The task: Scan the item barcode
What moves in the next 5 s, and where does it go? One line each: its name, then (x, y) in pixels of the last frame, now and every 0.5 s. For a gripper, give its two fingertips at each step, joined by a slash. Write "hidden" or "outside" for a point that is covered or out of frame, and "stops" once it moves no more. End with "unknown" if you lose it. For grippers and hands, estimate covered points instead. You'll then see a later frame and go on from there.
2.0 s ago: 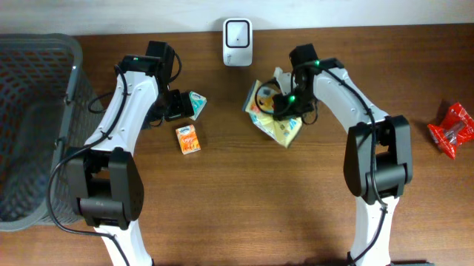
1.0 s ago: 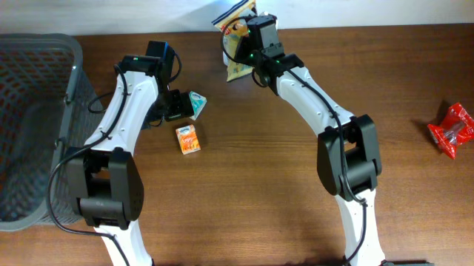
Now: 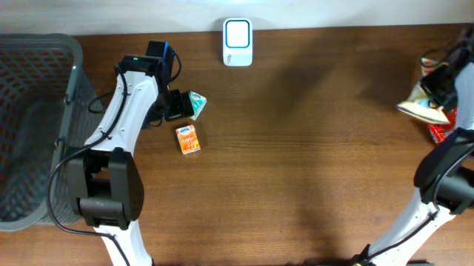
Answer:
yellow snack bag: (426, 95) (422, 109) stops
orange tissue pack: (188, 139) (188, 139) (188, 139) (188, 139) (188, 139) (187, 138) (195, 141) (231, 144) (250, 146) stops
robot's left gripper: (151, 126)/(185, 117) (151, 126)/(185, 117) (151, 126)/(185, 117) (164, 131)/(196, 120) (185, 137)/(214, 133) (190, 140)/(203, 138) (193, 139)/(193, 139) (242, 146)/(242, 146) (240, 139)/(271, 142) (190, 114)/(227, 113) (156, 113)/(194, 108)
robot's right gripper: (434, 97)/(436, 98) (431, 96)/(456, 122) (330, 61)/(360, 72) (311, 66)/(343, 72) stops

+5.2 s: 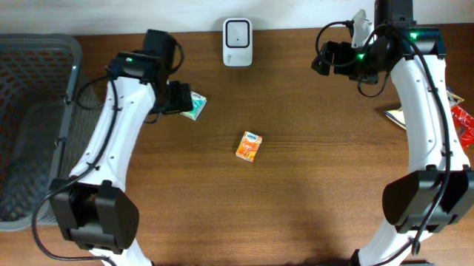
orange tissue pack: (249, 146) (249, 146) (249, 146) (249, 146) (249, 146) (249, 146) (249, 146) (249, 146) (253, 148) (258, 151) (261, 152)
robot's right gripper: (312, 66)/(344, 73) (312, 66)/(344, 73) (312, 66)/(344, 73) (312, 66)/(344, 73) (312, 66)/(344, 73) (310, 63)/(341, 70) (245, 138)/(273, 142) (249, 148)/(264, 153) (247, 148)/(250, 148) (263, 153)/(271, 154) (256, 141)/(267, 140)

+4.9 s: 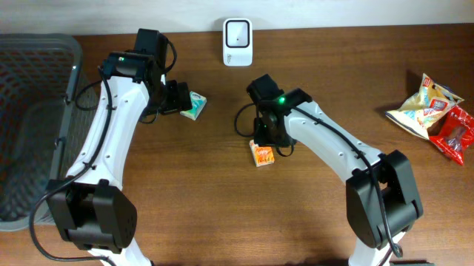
orange tissue pack: (261, 152) (261, 152) (261, 152) (253, 134) (264, 136) (267, 136) (267, 136) (270, 136) (276, 136) (275, 136) (274, 111)
robot's right gripper: (263, 141)/(274, 141) (247, 156)/(260, 151) (257, 152)/(259, 152) (249, 129)/(250, 129) (266, 127)/(272, 131) (295, 122)/(304, 126) (258, 143)/(260, 142) (277, 131)/(279, 131) (277, 128)/(290, 126) (281, 135)/(292, 135) (280, 128)/(280, 128)

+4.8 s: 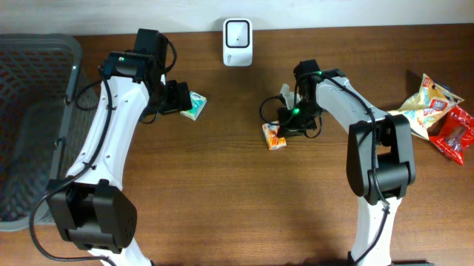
orange tissue pack: (274, 136) (274, 74) (262, 46) (248, 26) (245, 24) hidden hidden (447, 111) (458, 118) (460, 117) (461, 117)
robot's right gripper: (281, 135)/(281, 135) (285, 84)/(286, 84) (259, 17)/(259, 17) (250, 26)/(250, 26) (247, 25)/(247, 25) (318, 21)/(318, 21) (416, 68)/(417, 68) (466, 95)/(469, 97) (450, 101)/(471, 113) (363, 60)/(398, 75) (298, 81)/(331, 88)

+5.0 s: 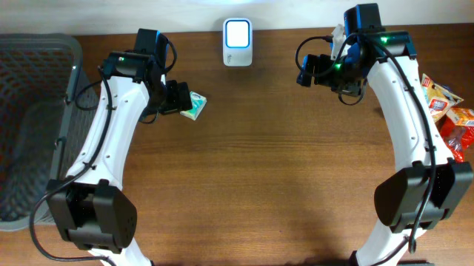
teal tissue pack: (193, 106) (193, 106) (193, 106) (198, 109) (209, 113) (242, 122) (249, 123) stops
robot's left gripper: (146, 115)/(184, 106) (151, 107)/(188, 97) (186, 90)/(216, 96) (187, 102)/(203, 107) (215, 118)/(215, 118) (244, 118)/(257, 122) (186, 87)/(222, 92) (170, 88)/(205, 90) stops
robot's right gripper: (298, 81)/(331, 88) (298, 81)/(331, 88) (298, 81)/(331, 88) (298, 81)/(331, 88) (298, 81)/(331, 88) (298, 81)/(331, 88) (298, 81)/(331, 88) (298, 80)/(331, 87) (273, 96)/(299, 103) (261, 118)/(275, 126) (252, 122)/(265, 130)

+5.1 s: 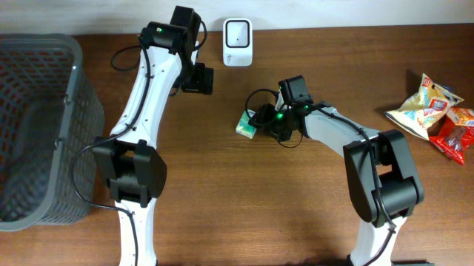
teal tissue pack: (249, 123) (249, 123) (256, 117) (269, 100) (249, 93) (250, 80) (304, 40) hidden hidden hidden hidden
robot's right gripper: (251, 122)/(265, 130) (250, 125)/(257, 129) (263, 119)/(263, 119) (273, 104)/(273, 104) (254, 96)/(254, 96) (255, 84)/(255, 84) (307, 49)/(308, 49) (274, 21)/(274, 21) (250, 31)/(250, 31) (250, 29)/(250, 29) (383, 28)/(384, 28)

